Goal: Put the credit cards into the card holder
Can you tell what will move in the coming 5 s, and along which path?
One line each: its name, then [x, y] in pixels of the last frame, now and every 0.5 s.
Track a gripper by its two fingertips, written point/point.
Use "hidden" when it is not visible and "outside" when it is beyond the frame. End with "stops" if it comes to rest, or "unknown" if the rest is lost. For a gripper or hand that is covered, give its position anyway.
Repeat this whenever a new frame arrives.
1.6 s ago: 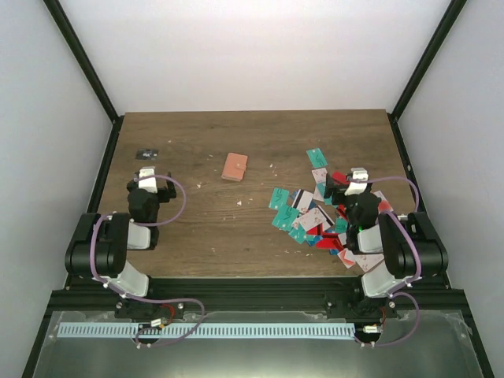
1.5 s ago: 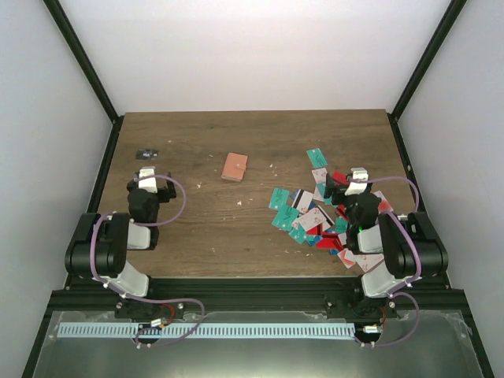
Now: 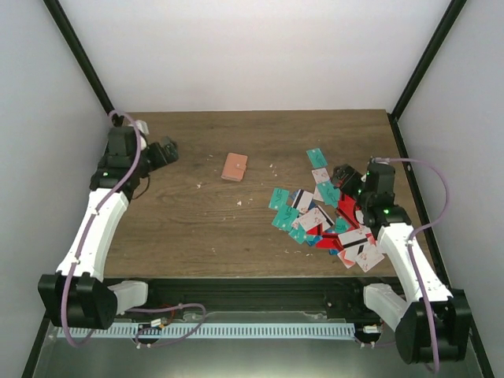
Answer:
pink card holder: [235, 167] [235, 167] [235, 167] [235, 168] [235, 171] [238, 173] [247, 169] [259, 169] [260, 174] [259, 180] [257, 183]
robot's left gripper: [150, 155]/[177, 144] [179, 181]/[203, 174] [193, 174]/[213, 170] [210, 165]/[224, 162] [226, 170]/[227, 170] [231, 178]/[231, 178] [236, 172]/[236, 172] [249, 174]/[250, 174] [244, 173]/[254, 170] [242, 175]/[244, 179] [253, 183]/[253, 184]
robot's right gripper: [336, 168]/[358, 184] [330, 193]/[354, 210] [326, 200]/[349, 217] [325, 202]/[347, 221] [325, 203]/[347, 221] [307, 194]/[327, 209] [283, 180]/[295, 192] [269, 156]/[275, 162] [266, 152]/[267, 153] [265, 158]/[264, 159] [261, 168]/[260, 168]

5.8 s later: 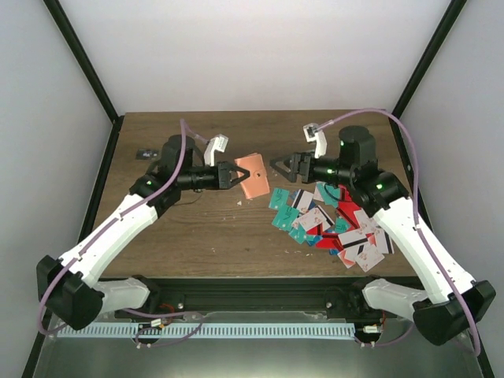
pink card holder: [253, 176] [255, 178] [256, 179] [256, 180] [258, 174] [257, 169] [256, 174] [257, 178] [258, 182] [257, 184] [257, 187]
robot's left gripper: [248, 174]/[249, 174] [253, 175]/[255, 175] [253, 177]/[254, 177] [252, 177]/[254, 177] [253, 174]/[254, 174] [253, 160]/[254, 161] [252, 171]/[253, 172] [253, 175]/[255, 175] [255, 176]/[256, 177] [253, 181]/[255, 181] [253, 183]/[255, 184]
robot's right gripper: [270, 163]/[284, 162] [252, 178]/[270, 174] [257, 177]/[271, 174] [257, 182]/[272, 178] [260, 182]/[275, 179] [284, 215]/[297, 215] [261, 195]/[274, 190] [257, 184]/[273, 179] [271, 177]/[290, 175] [286, 187]/[302, 186] [272, 193]/[282, 191]

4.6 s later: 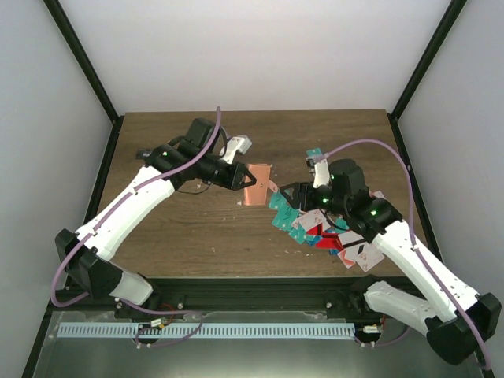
pink card holder: [257, 184] [257, 187] [257, 195] [255, 219] [258, 243] [255, 242] [256, 242] [256, 240] [248, 244] [243, 244] [240, 243]
robot's left gripper: [253, 181]/[254, 181] [254, 184]/[255, 184] [253, 192]/[254, 192] [251, 216]/[252, 216] [235, 234]/[247, 235] [241, 231]/[256, 236] [248, 232]/[263, 238] [247, 231]/[255, 234] [235, 241]/[237, 242] [211, 240]/[229, 242] [234, 212]/[252, 215]
robot's right gripper: [281, 189]/[296, 187] [272, 193]/[281, 192] [274, 194]/[275, 194] [275, 223]/[275, 223] [275, 242]/[275, 242] [270, 239]/[271, 239] [269, 238]/[269, 238] [271, 239]/[272, 239] [279, 245]/[279, 245] [273, 235]/[275, 235] [284, 223]/[307, 227]

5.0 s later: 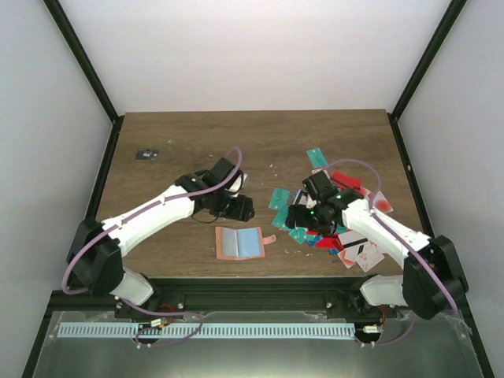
white floral credit card: [354, 238] [354, 238] [353, 239] [352, 242] [352, 245] [351, 247] [347, 247] [334, 235] [314, 206] [296, 175] [286, 164]
robot's left gripper: [236, 212]/[254, 215] [270, 211]/[285, 216] [266, 218]/[279, 224] [263, 220]/[276, 226] [265, 219]/[279, 224] [269, 218]/[282, 222] [271, 216]/[283, 221] [269, 214]/[282, 219] [243, 188]/[256, 189] [228, 176]/[235, 173] [228, 163]/[232, 160]
robot's right gripper: [287, 222]/[311, 227] [338, 220]/[362, 240] [341, 228]/[363, 248] [348, 232]/[355, 238] [348, 233]/[350, 234] [348, 236]/[350, 237] [346, 237]/[346, 237] [339, 234]/[339, 234] [321, 206]/[321, 206] [304, 176]/[304, 176] [294, 166]/[294, 166]

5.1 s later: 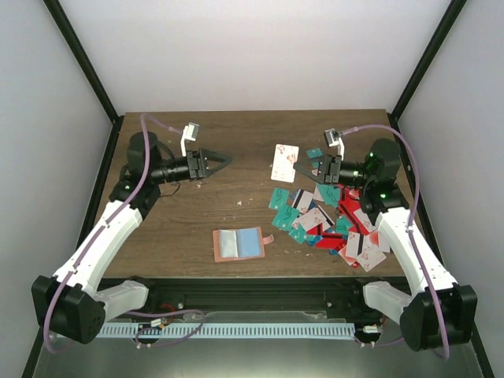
white floral credit card: [285, 163] [273, 161] [260, 169] [259, 172] [246, 183] [221, 210] [218, 230] [223, 235] [228, 239] [229, 243] [232, 246]
robot's left gripper: [228, 162]/[231, 159] [228, 152]/[227, 150] [246, 167]/[247, 166] [252, 169]/[252, 169] [241, 181]/[241, 181] [212, 205]/[212, 204] [215, 225]/[216, 225] [220, 231]/[220, 231] [225, 236]/[226, 236] [228, 239]/[228, 238] [228, 242]/[229, 242]
robot's right gripper: [294, 166]/[294, 166] [284, 163]/[283, 163] [271, 170]/[271, 170] [270, 172]/[270, 172] [266, 173]/[268, 176] [268, 193]/[278, 198] [263, 206]/[274, 211] [256, 222]/[265, 224] [255, 232]/[264, 234] [261, 244]/[269, 246] [261, 246]/[269, 248]

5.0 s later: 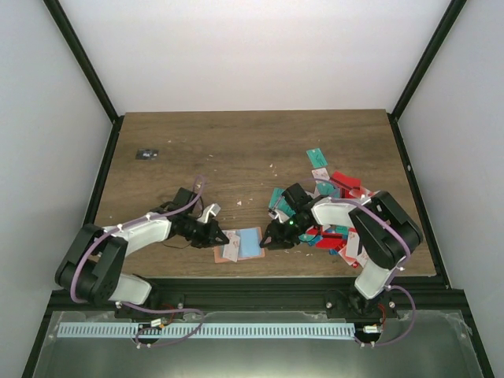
white floral credit card: [232, 246] [234, 245] [237, 243] [239, 242] [240, 242] [242, 242] [244, 242] [247, 243] stops
robot's left gripper: [229, 242]/[229, 242] [231, 241]/[232, 241] [234, 238]/[234, 237] [237, 238]/[237, 238] [237, 238]/[237, 238] [238, 238]/[239, 238] [241, 239]/[241, 239] [244, 240]/[244, 240] [245, 243]/[248, 242] [232, 244]/[244, 242] [227, 232]/[239, 232]

